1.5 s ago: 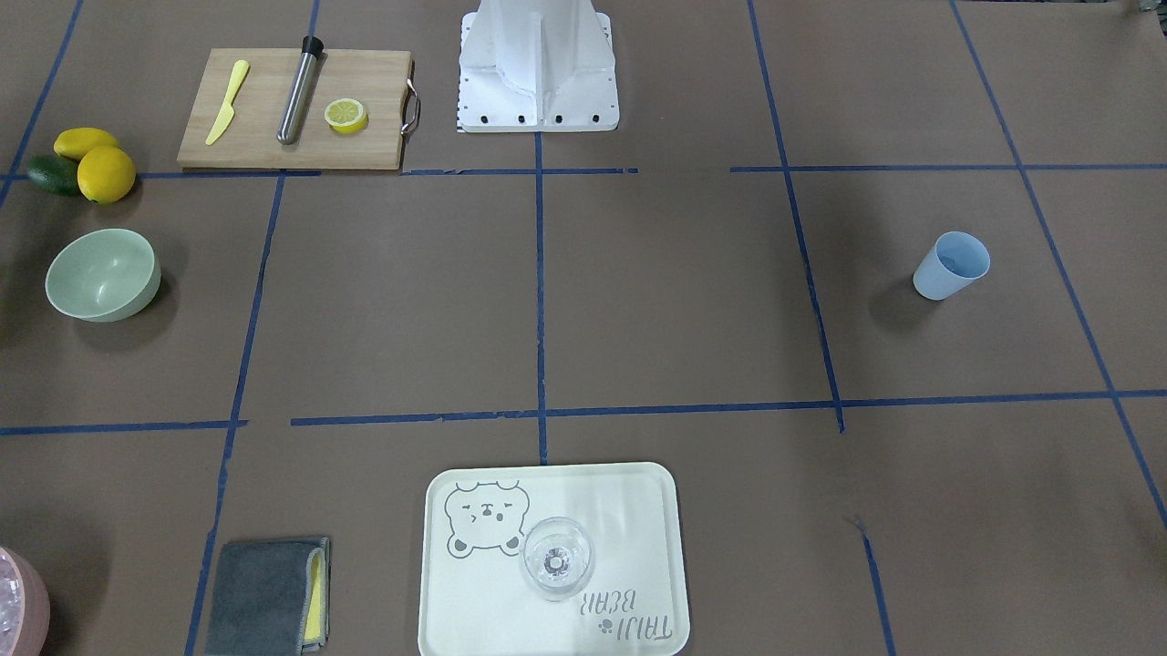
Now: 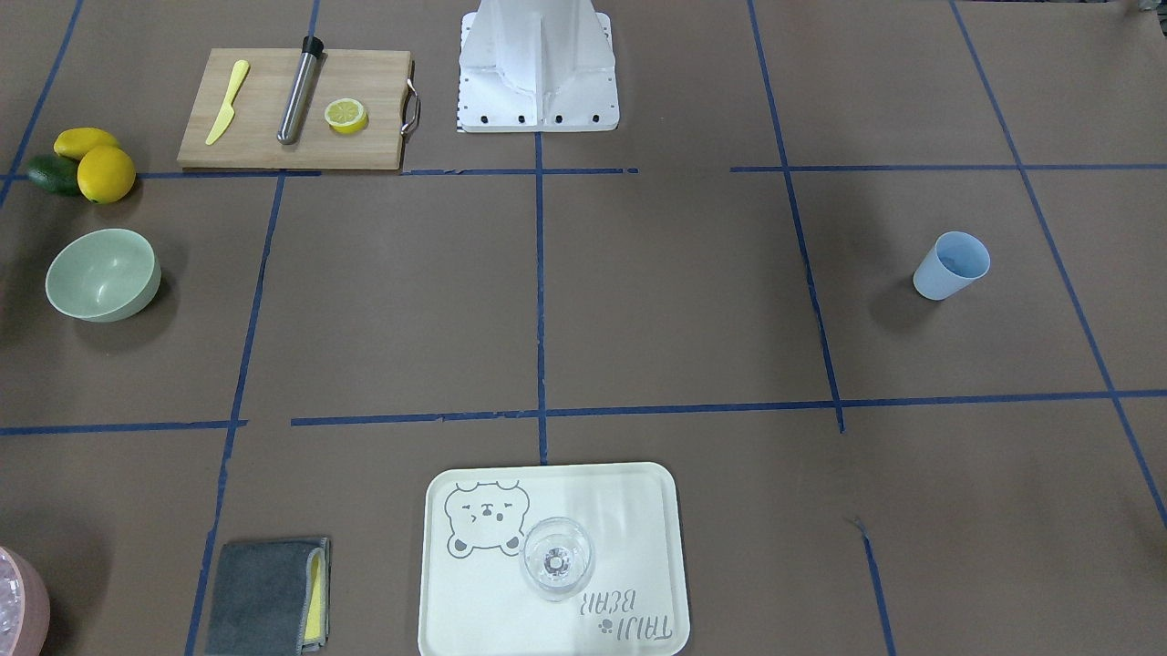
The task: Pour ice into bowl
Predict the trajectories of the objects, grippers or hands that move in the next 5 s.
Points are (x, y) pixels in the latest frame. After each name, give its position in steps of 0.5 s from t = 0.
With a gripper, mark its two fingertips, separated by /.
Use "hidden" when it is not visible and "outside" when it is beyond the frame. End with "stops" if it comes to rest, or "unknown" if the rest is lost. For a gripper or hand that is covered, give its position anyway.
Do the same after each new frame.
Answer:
green bowl: (102, 275) (102, 275) (102, 275) (104, 276) (111, 278) (118, 280) (151, 281) (326, 268) (501, 256) (586, 251) (621, 251)
robot's left gripper: outside outside outside outside outside outside outside outside outside/(1143, 268) (1144, 277)/(1071, 249) (1115, 264)/(1042, 239)
robot's right gripper: outside outside (9, 296)/outside (50, 283)/outside (79, 274)/(17, 284) (83, 279)/(44, 285) (102, 291)/(99, 291) (257, 289)/(254, 289) (477, 259)/(475, 259) (573, 248)/(571, 248) (589, 237)/(582, 235)

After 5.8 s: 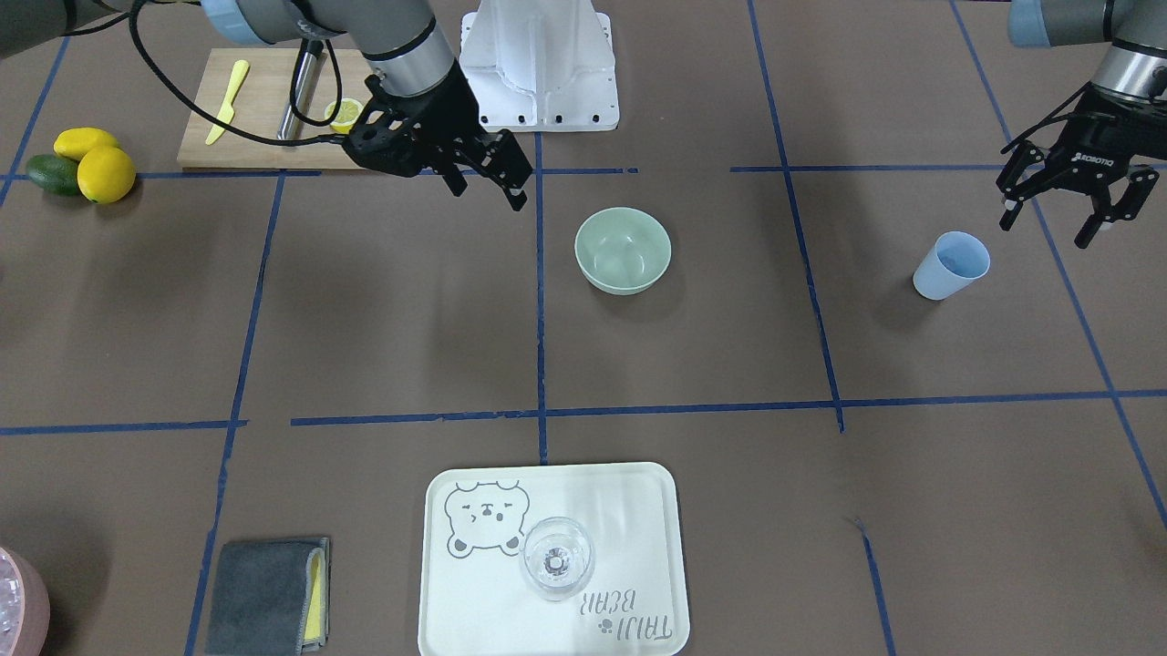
robot's left gripper: (1078, 246)/(1006, 229) (1015, 243)/(948, 231) (1025, 222)/(958, 214) (1015, 219)/(953, 217) (999, 220)/(937, 217) (974, 236)/(914, 235) (961, 250)/(903, 249) (987, 265)/(928, 267) (983, 279)/(924, 282) (986, 291)/(927, 295) (983, 298)/(931, 302)
robot's right gripper: (520, 206)/(465, 193) (486, 217)/(431, 203) (479, 224)/(425, 209) stops

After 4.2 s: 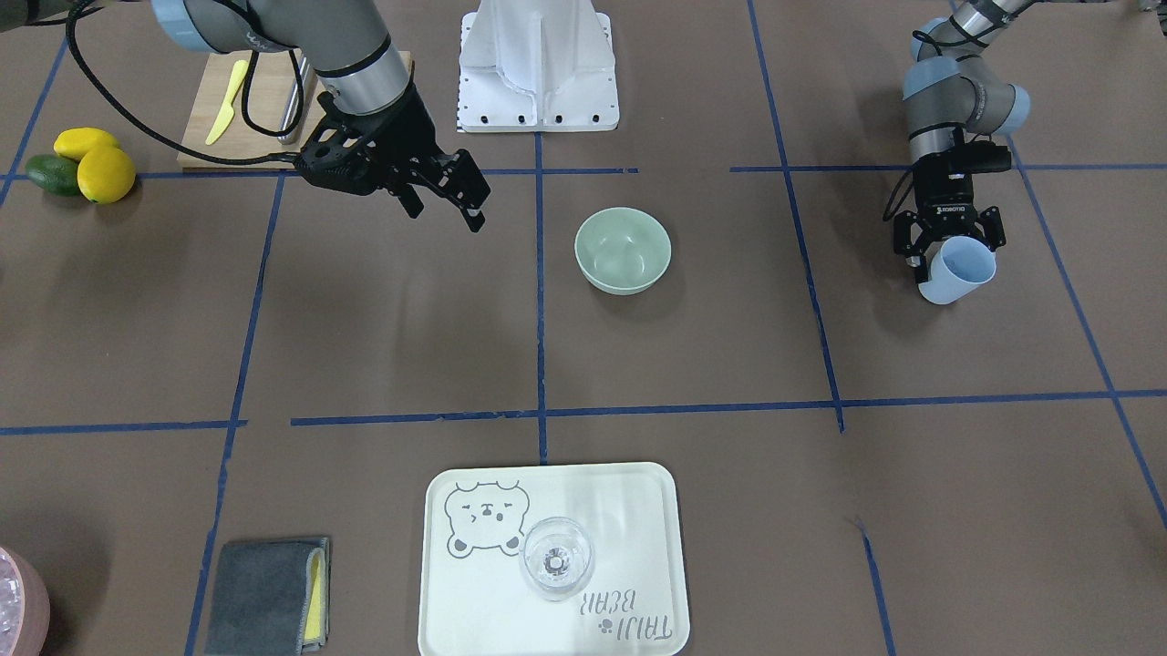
light blue cup: (957, 270) (960, 273) (960, 276) (896, 265) (834, 255) (791, 249) (748, 243) (711, 237) (701, 233) (690, 229) (686, 223)
ice cubes: hidden hidden hidden hidden (839, 259) hidden hidden hidden hidden hidden (620, 261)
robot's left gripper: (987, 283)/(928, 287) (983, 293)/(925, 298) (980, 301)/(936, 304) (941, 299)/(892, 295) (855, 288)/(801, 282) (807, 273)/(757, 277) (746, 267)/(711, 272) (722, 264)/(705, 272) (692, 260)/(693, 269) (681, 250)/(696, 260) (672, 243)/(691, 252)
robot's right gripper: (477, 227)/(420, 215) (478, 226)/(421, 214) (478, 225)/(421, 213) (474, 229)/(417, 217) (462, 237)/(406, 223) (440, 246)/(385, 230) (410, 261)/(355, 243) (391, 270)/(335, 251) (372, 276)/(317, 256) (347, 281)/(293, 259) (331, 285)/(279, 260)

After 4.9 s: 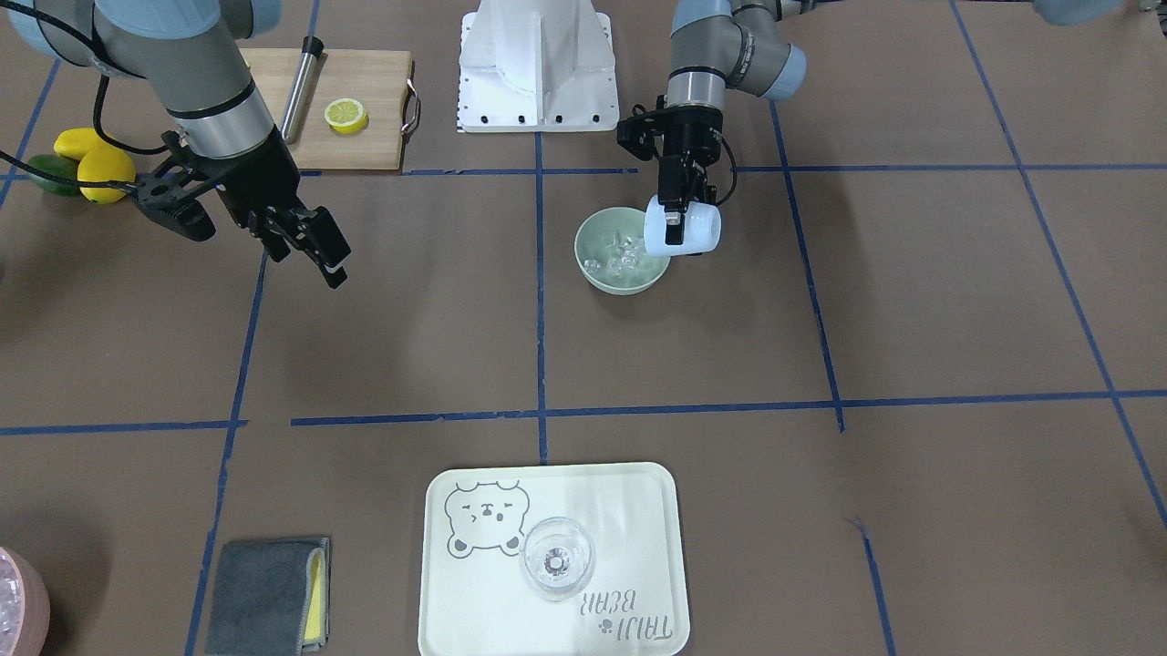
light blue cup: (682, 226) (696, 215) (711, 205) (731, 198) (772, 203) (812, 215) (853, 227) (892, 239) (900, 240) (917, 245) (935, 251)
robot's left gripper: (673, 244)/(692, 253) (672, 234)/(688, 245) (702, 229)/(701, 240) (754, 220)/(727, 230) (802, 230)/(760, 237) (852, 242)/(805, 247) (882, 254)/(836, 260) (912, 261)/(868, 268) (920, 265)/(877, 272) (944, 277)/(902, 283) (953, 280)/(910, 285)

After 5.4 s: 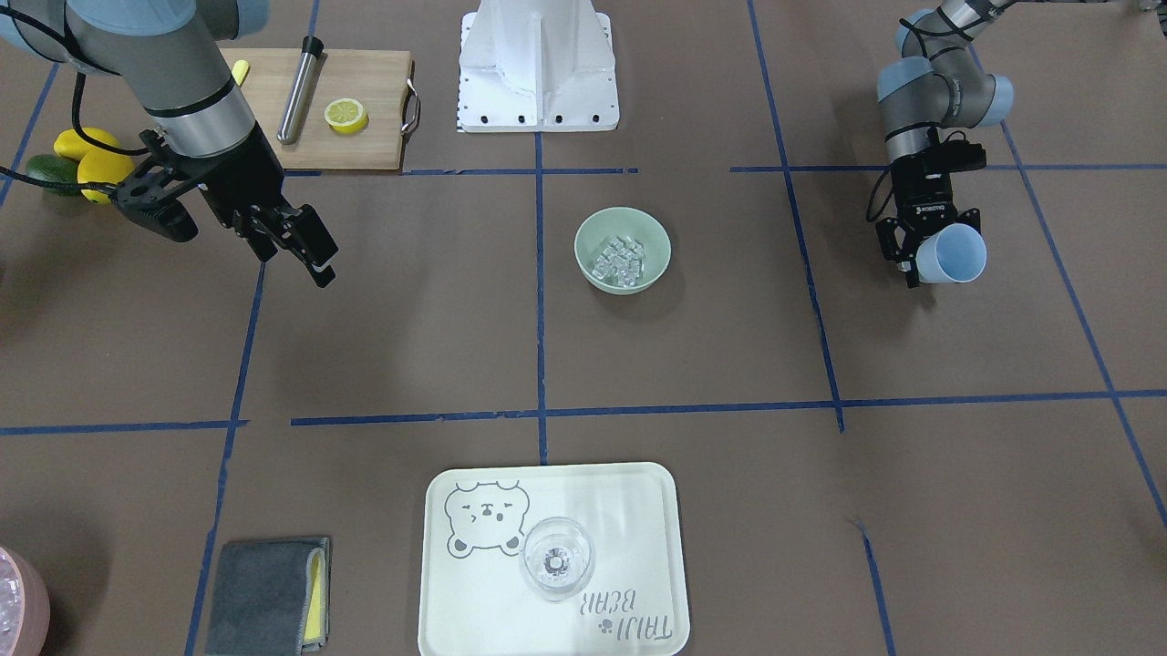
robot's left gripper: (960, 283)/(917, 288) (968, 289)/(927, 295) (969, 295)/(927, 301) (976, 290)/(926, 297) (981, 281)/(919, 289) (984, 264)/(919, 262) (937, 231)/(879, 212) (983, 224)/(930, 200) (1119, 257)/(1059, 234) outside/(1120, 264) outside/(1126, 262)
robot's right gripper: (327, 283)/(273, 260) (329, 282)/(275, 259) (335, 280)/(281, 258) (337, 278)/(282, 257) (337, 278)/(282, 256) (337, 270)/(282, 249) (340, 264)/(285, 244) (350, 257)/(295, 239) (450, 214)/(393, 203) (564, 223)/(508, 212) (607, 269)/(554, 258)

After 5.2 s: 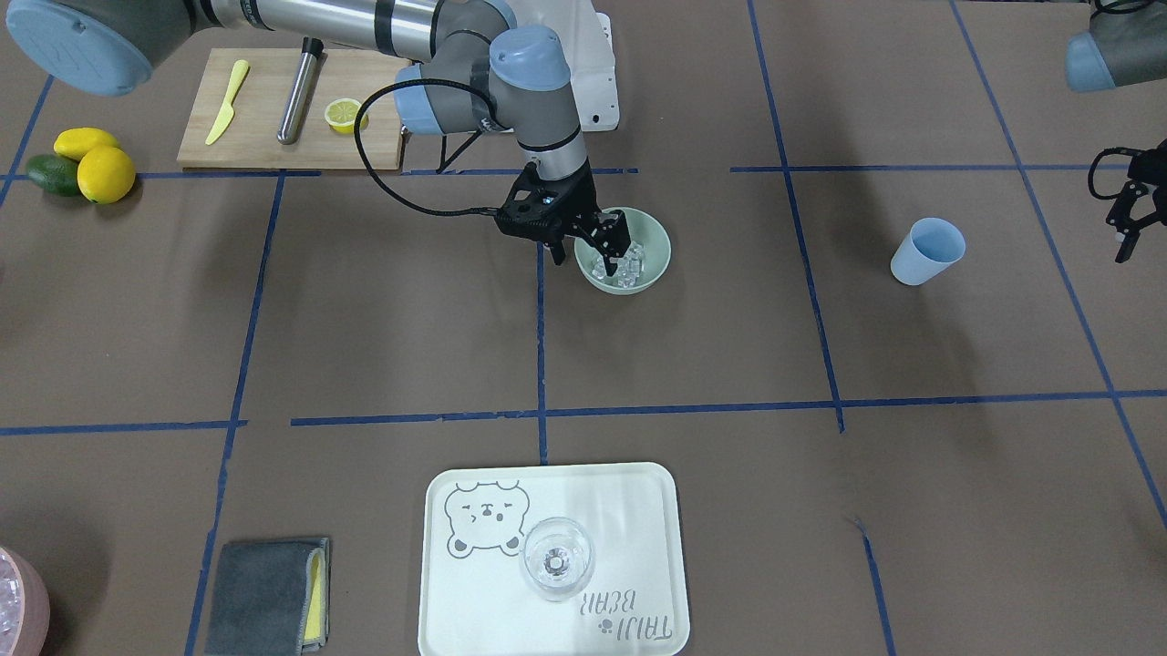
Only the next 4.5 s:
green bowl: (622, 251) (625, 245) (571, 245) (401, 260) (231, 273) (149, 280) (141, 283) stops
ice cubes: (618, 261) (625, 256) (575, 258) (411, 272) (247, 282) (167, 287) (159, 290) stops
robot's left gripper: outside/(1126, 262) outside/(1126, 261) outside/(1125, 259) outside/(1120, 257) outside/(1115, 255) outside/(1113, 254) outside/(1111, 252) outside/(1101, 253) outside/(1148, 257) outside
robot's right gripper: (610, 271)/(560, 261) (604, 257)/(586, 254) (544, 238)/(542, 237) (368, 259)/(366, 258) (192, 275)/(189, 275) (101, 283)/(99, 283) (104, 285)/(86, 284) (22, 287)/outside outside outside

